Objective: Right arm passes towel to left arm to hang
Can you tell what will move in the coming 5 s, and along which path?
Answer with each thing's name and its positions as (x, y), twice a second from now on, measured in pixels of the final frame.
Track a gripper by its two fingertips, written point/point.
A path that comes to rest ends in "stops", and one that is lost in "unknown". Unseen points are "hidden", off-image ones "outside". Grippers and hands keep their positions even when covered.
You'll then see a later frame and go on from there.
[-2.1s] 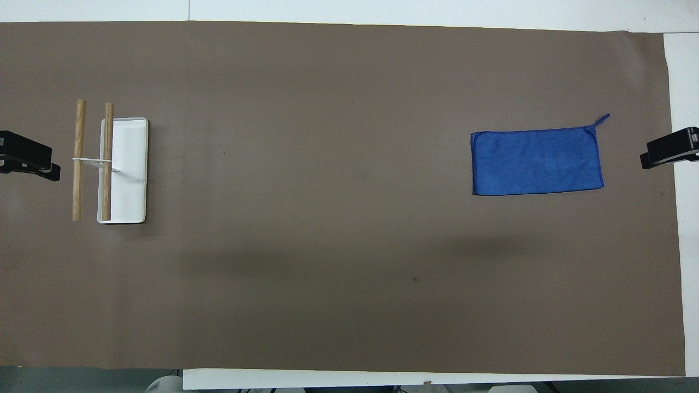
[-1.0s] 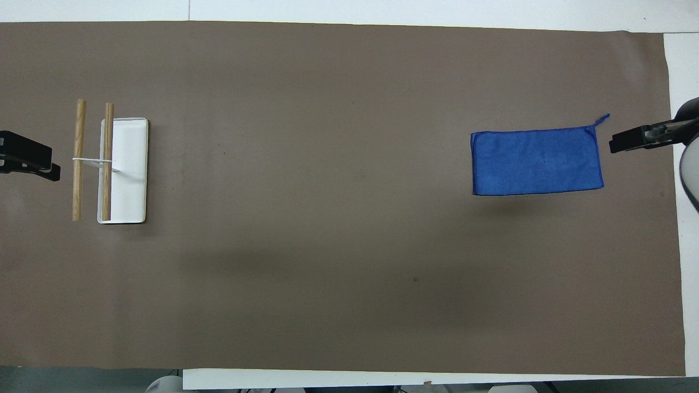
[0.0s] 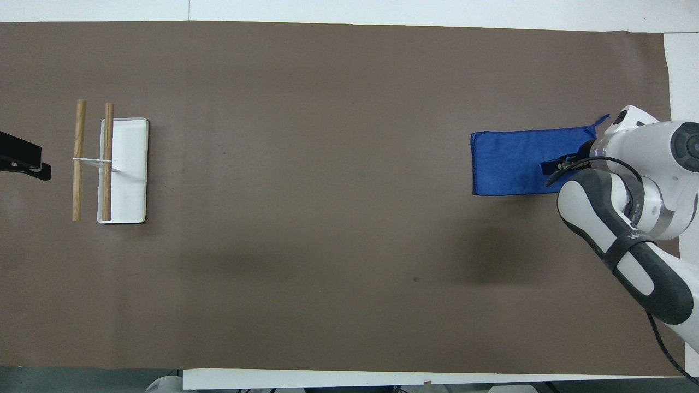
blue towel: (536, 160) (536, 160) (540, 161) (508, 170) (443, 189) (334, 196) (267, 200) (260, 202) (260, 201) (258, 200) (256, 196)
robot's left gripper: (42, 173)/outside (42, 165)/outside (84, 165)/(36, 204) (122, 130)/(109, 187) (171, 144)/(175, 198) (234, 167)/(239, 217) (251, 176)/(258, 223) (237, 171)/(246, 216) (232, 173)/(240, 211) (237, 178)/(242, 198) (228, 178)/(228, 179)
robot's right gripper: (580, 157)/(544, 166) (574, 158)/(543, 167) (557, 161)/(556, 161) (542, 163)/(541, 163) (452, 169)/(451, 168) (345, 177)/(344, 176) (280, 180)/(280, 178) (275, 178)/(274, 177) stops

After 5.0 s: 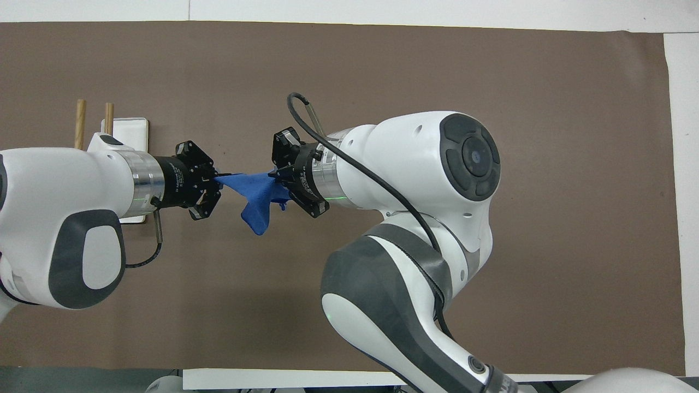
blue towel: (256, 195) (257, 190) (222, 176) (188, 166) (119, 147) (99, 123) (90, 123) (92, 127) (99, 130) (102, 132) (107, 133)
robot's left gripper: (227, 177)/(227, 178) (225, 173)/(225, 174) (217, 157)/(217, 159) (142, 138)/(142, 140) (73, 113)/(73, 114) (42, 87)/(42, 89) (22, 90)/(22, 91) (32, 112)/(31, 113) (45, 139)/(44, 140) (41, 141)/(35, 155) outside
robot's right gripper: (275, 177)/(274, 176) (280, 184)/(272, 168) (320, 190)/(284, 149) (460, 138)/(412, 130) (616, 130)/(561, 129) (650, 144)/(593, 145) (647, 147)/(591, 147) (646, 148)/(590, 149) (646, 148)/(590, 148) (651, 146)/(594, 146) (652, 146)/(595, 146)

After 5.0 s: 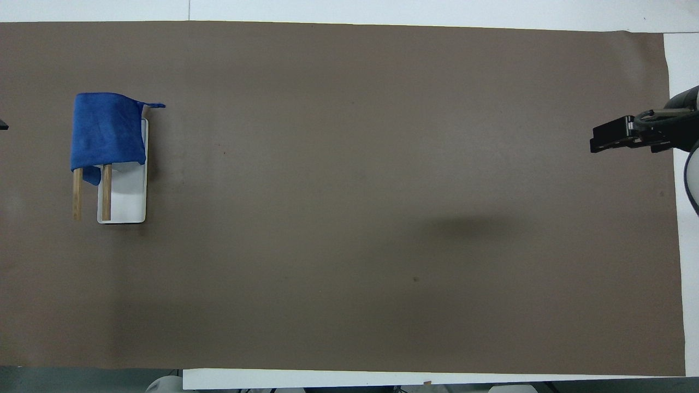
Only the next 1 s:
robot's left gripper: outside (24, 156)/outside (45, 183)/outside

